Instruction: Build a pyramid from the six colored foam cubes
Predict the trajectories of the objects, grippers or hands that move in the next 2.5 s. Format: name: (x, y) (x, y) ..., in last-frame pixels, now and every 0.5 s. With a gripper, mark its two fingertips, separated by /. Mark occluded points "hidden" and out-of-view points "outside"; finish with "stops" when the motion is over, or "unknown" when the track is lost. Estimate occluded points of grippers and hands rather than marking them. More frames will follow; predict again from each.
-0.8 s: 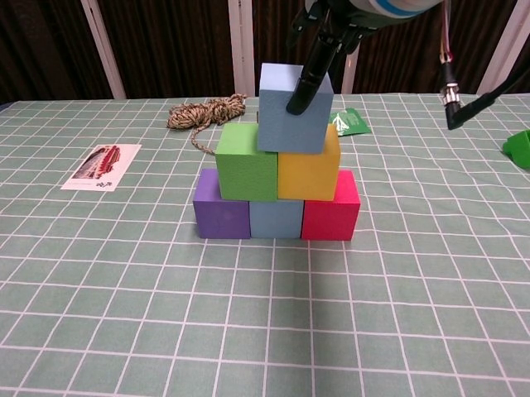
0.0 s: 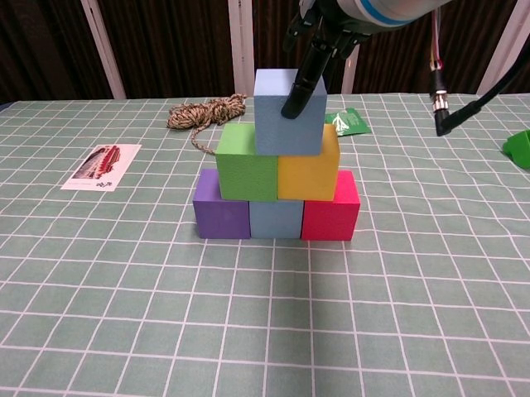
black robot gripper: (288, 115)/(287, 87) (288, 115)/(287, 87) (290, 120)/(287, 91) (287, 120)/(283, 85) (306, 119)/(295, 66) (437, 74)/(414, 29)

